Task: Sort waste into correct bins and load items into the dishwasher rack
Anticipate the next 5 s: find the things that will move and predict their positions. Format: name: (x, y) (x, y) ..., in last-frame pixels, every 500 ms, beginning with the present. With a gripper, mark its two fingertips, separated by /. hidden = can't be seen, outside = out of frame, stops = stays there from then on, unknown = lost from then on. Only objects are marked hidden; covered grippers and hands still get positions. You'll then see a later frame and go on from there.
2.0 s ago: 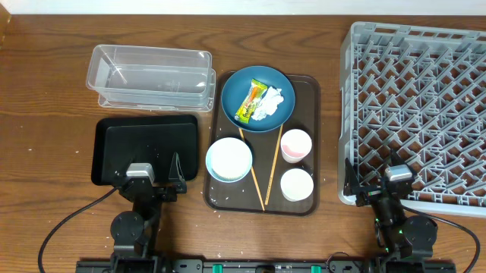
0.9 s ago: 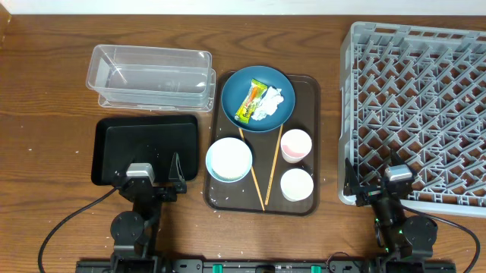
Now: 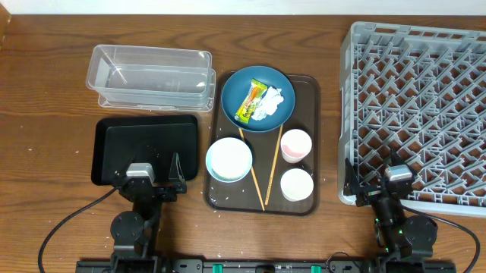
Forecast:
crumpled white tissue: (268, 103) (268, 103) (268, 103) (268, 103) (268, 103) (268, 103) (269, 103) (270, 103) (257, 84) hidden hidden
left gripper: (131, 154)/(176, 152) (131, 154)/(176, 152) (131, 155)/(177, 154) (127, 154)/(180, 153) (138, 160)/(186, 160) (168, 115)/(214, 115) (207, 101)/(240, 105) (247, 98)/(264, 107) (250, 81)/(260, 89) (185, 74)/(197, 76) (178, 79)/(191, 80)
right gripper: (347, 159)/(393, 150) (347, 159)/(393, 150) (348, 159)/(393, 150) (357, 157)/(403, 154) (359, 158)/(406, 155) stops

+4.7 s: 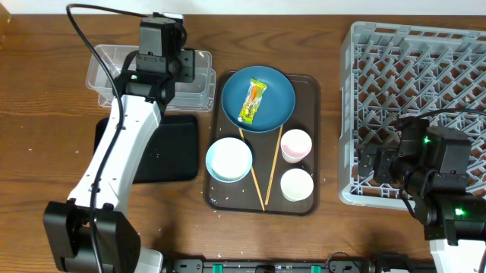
yellow-green snack wrapper: (252, 101) (254, 101) (255, 101) (237, 96) (204, 86) (178, 78) stops
light blue bowl: (229, 160) (229, 160) (229, 160) (229, 160) (229, 160) (229, 160) (229, 160) (229, 160) (228, 159) (213, 150) (174, 135)
white rice: (230, 159) (230, 159) (230, 159) (230, 159) (230, 159) (230, 159) (230, 159) hidden hidden hidden (173, 140)
left gripper: (155, 73)/(169, 73) (194, 84)/(207, 85) (233, 94)/(245, 97) (229, 93)/(240, 96) (195, 83)/(208, 85) (162, 77)/(185, 77) (201, 120)/(226, 130) (230, 148)/(245, 155) (246, 163)/(253, 167) (228, 151)/(235, 155) (179, 127)/(185, 130)

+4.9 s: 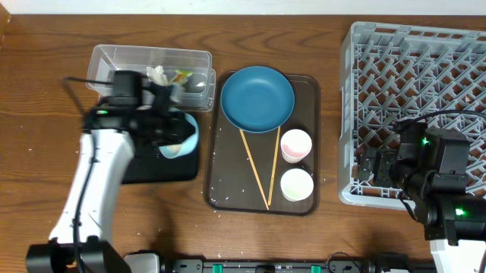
light blue bowl: (176, 135) (166, 133) (156, 132) (156, 134) (174, 137) (218, 152) (229, 160) stops
white rice: (174, 139) (169, 147) (164, 156) (160, 157) stops
white cup: (297, 185) (297, 185) (297, 185) (297, 185) (297, 185) (297, 185) (297, 185) (296, 187) (293, 194) (294, 170) (296, 138)
left gripper: (182, 128)/(189, 132) (166, 124)/(171, 124) (149, 121)/(153, 117) (149, 122)/(152, 117) (170, 129)/(174, 125) (227, 152)/(233, 155) (242, 166)/(249, 170) (249, 162)/(263, 169) (273, 182)/(282, 187) (277, 164)/(283, 164) (277, 137)/(281, 132)
right gripper: (359, 163)/(406, 161) (359, 163)/(406, 161) (359, 164)/(406, 161) (359, 164)/(406, 162) (358, 165)/(406, 162) (358, 165)/(406, 162) (358, 165)/(406, 163) (358, 165)/(405, 163) (358, 166)/(405, 164) (341, 161)/(378, 151) (320, 155)/(345, 134)

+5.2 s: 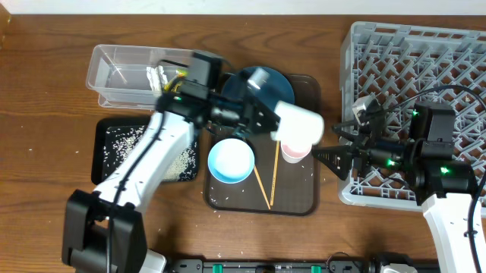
white cup: (297, 125) (310, 134) (311, 131) (338, 121) (403, 113) (478, 129) (479, 162) (474, 167) (474, 167) (474, 167) hidden
pink cup: (295, 146) (295, 146) (295, 146) (295, 146) (295, 146) (295, 146) (295, 146) (295, 146) (294, 144) (286, 135) (277, 97)
left gripper: (276, 127)/(279, 119) (291, 138)/(295, 131) (290, 133)/(295, 125) (249, 140)/(257, 124) (211, 144)/(220, 122) (190, 144)/(199, 121) (198, 141)/(206, 118) (227, 138)/(235, 115) (276, 149)/(286, 133) (267, 141)/(276, 133) (259, 105)/(264, 98)
right gripper: (312, 152)/(332, 127) (313, 152)/(333, 126) (313, 151)/(333, 126) (338, 140)/(356, 116) (394, 132)/(410, 109) (462, 139)/(475, 119) (467, 145)/(479, 130) (448, 129)/(463, 109) (417, 115)/(435, 97) (415, 114)/(433, 96) (339, 117)/(360, 104)

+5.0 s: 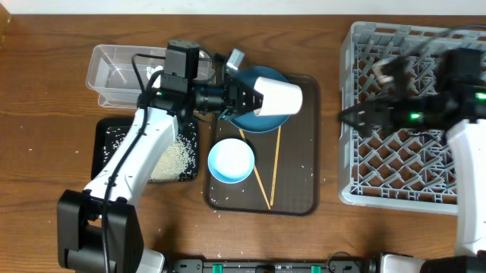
pink cup: (277, 97) (292, 110) (374, 104) (456, 98) (473, 107) (473, 119) (474, 131) stops
left gripper: (259, 105)/(264, 98) (270, 117)/(275, 108) (244, 127)/(250, 114) (219, 137)/(225, 119) (213, 140)/(219, 121) (211, 141)/(218, 123) (210, 143)/(217, 125) stops
right gripper: (339, 117)/(360, 104) (291, 127)/(312, 99) (367, 121)/(386, 94) (443, 115)/(460, 90) outside outside outside outside (465, 121)/(481, 108) outside outside

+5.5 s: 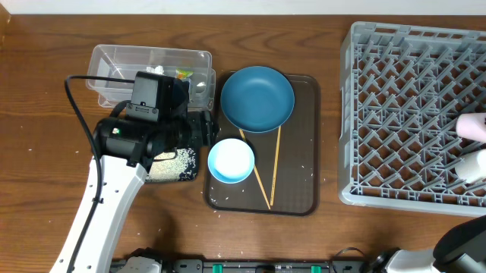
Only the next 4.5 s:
dark blue plate: (257, 99) (257, 99) (257, 99) (257, 99) (257, 99) (257, 99) (257, 99) (260, 95) (290, 79) (418, 29)
left gripper: (210, 144)/(217, 127) (210, 144)/(217, 127) (210, 145)/(217, 128) (210, 146)/(217, 130) (210, 146)/(218, 130) (207, 150)/(213, 131) (204, 154)/(208, 131) stops
right gripper: outside outside outside outside outside outside outside (290, 94)/(296, 87) (316, 79)/(322, 72) (437, 52)/(443, 42)

